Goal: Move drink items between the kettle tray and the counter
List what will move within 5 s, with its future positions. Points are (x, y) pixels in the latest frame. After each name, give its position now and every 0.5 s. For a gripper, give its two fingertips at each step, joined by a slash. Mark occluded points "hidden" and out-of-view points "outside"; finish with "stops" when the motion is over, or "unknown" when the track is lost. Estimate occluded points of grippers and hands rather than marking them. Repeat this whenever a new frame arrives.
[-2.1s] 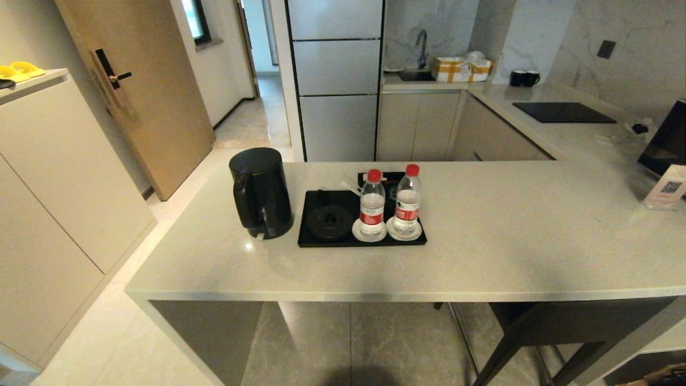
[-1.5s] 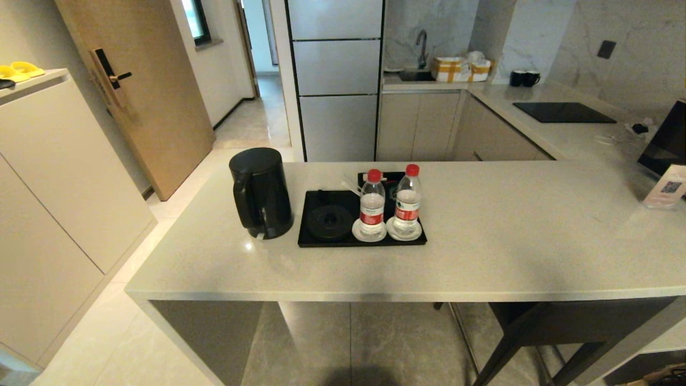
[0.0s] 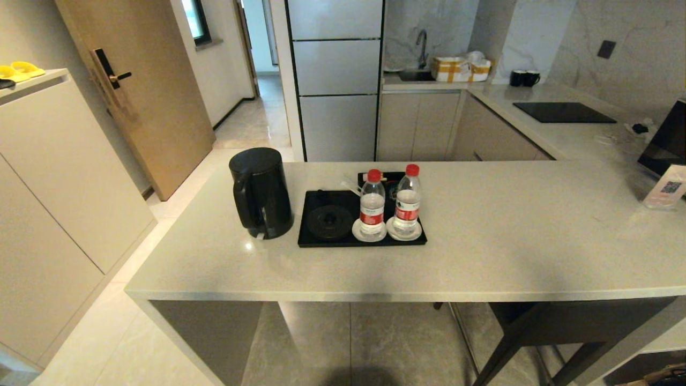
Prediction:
clear water bottle with red cap: (407, 202) (407, 202) (407, 202) (407, 202) (407, 202) (407, 202) (407, 202) (409, 209) (414, 220) (416, 228) (423, 246)
clear water bottle with red cap: (372, 205) (372, 205) (372, 205) (372, 205) (372, 205) (372, 205) (372, 206) (373, 213) (375, 224) (376, 233) (380, 251)

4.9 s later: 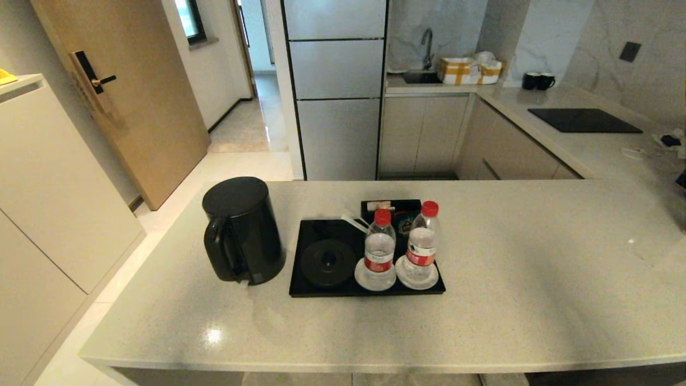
robot's right gripper: outside outside outside outside (553, 275)/(554, 275) (462, 274)/(468, 272) (444, 279)/(472, 270) (431, 277)/(468, 266) (411, 273)/(450, 262) (406, 260)/(446, 250) (402, 250)/(442, 242)

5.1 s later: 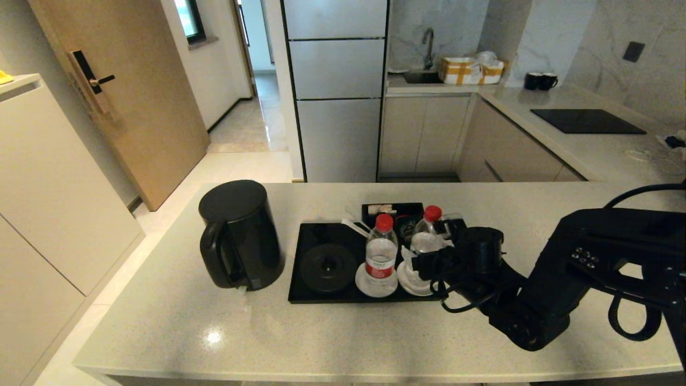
clear water bottle with red cap: (424, 249) (430, 246) (457, 226) (494, 211) (542, 221) (539, 239) (545, 251) stops
robot's right gripper: (402, 250)/(441, 242) (411, 250)/(433, 245) (418, 241)/(438, 237) (481, 210)/(504, 209) (515, 224)/(539, 225) (522, 239)/(545, 242) (523, 256)/(546, 259) (519, 271)/(543, 275) (511, 274)/(549, 279) (512, 279)/(556, 283) (530, 281)/(582, 284)

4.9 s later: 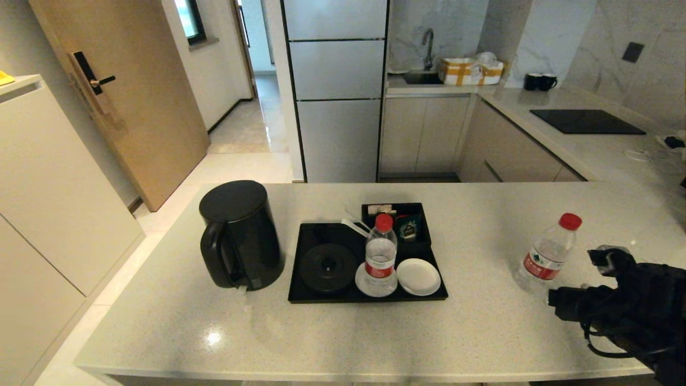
clear water bottle with red cap: (381, 255) (381, 255) (381, 255) (381, 255) (381, 255) (381, 252) (382, 245) (388, 243) (408, 227) (485, 227) (581, 233)
robot's right gripper: (528, 281)/(579, 284) (508, 248)/(558, 242) (434, 245)/(477, 235) (377, 267)/(419, 251) (363, 264)/(405, 248) (352, 251)/(393, 239) (358, 247)/(397, 236) (372, 247)/(393, 241) (385, 233)/(407, 228) (481, 186)/(508, 185) (664, 166)/outside

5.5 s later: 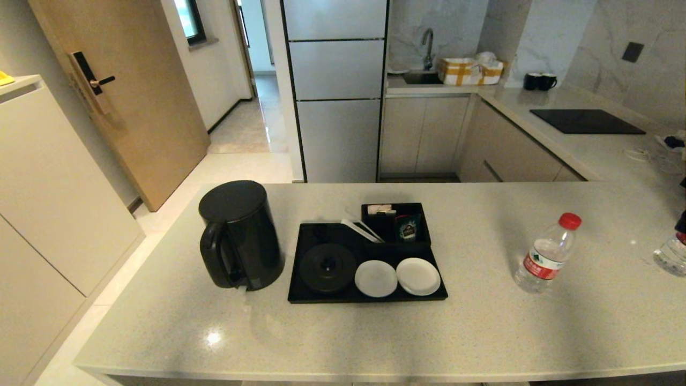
clear water bottle with red cap: (684, 240) (650, 245) (627, 248) (634, 251) (650, 255) stops
robot's right gripper: (685, 218)/outside (636, 228)/(667, 235) (608, 254)/(636, 261) (612, 260)/(642, 268) (616, 258)/(664, 273) (622, 248)/(681, 265) (646, 242)/outside (677, 240)/(679, 240) (664, 177)/(666, 177) (680, 164)/(682, 165) outside

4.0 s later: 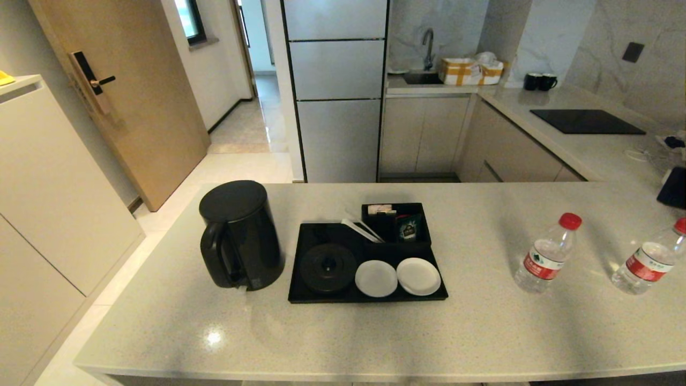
robot's right gripper: (664, 177)/(666, 177) (680, 164)/(682, 165) outside outside outside outside outside outside outside outside (611, 269)/(613, 269)

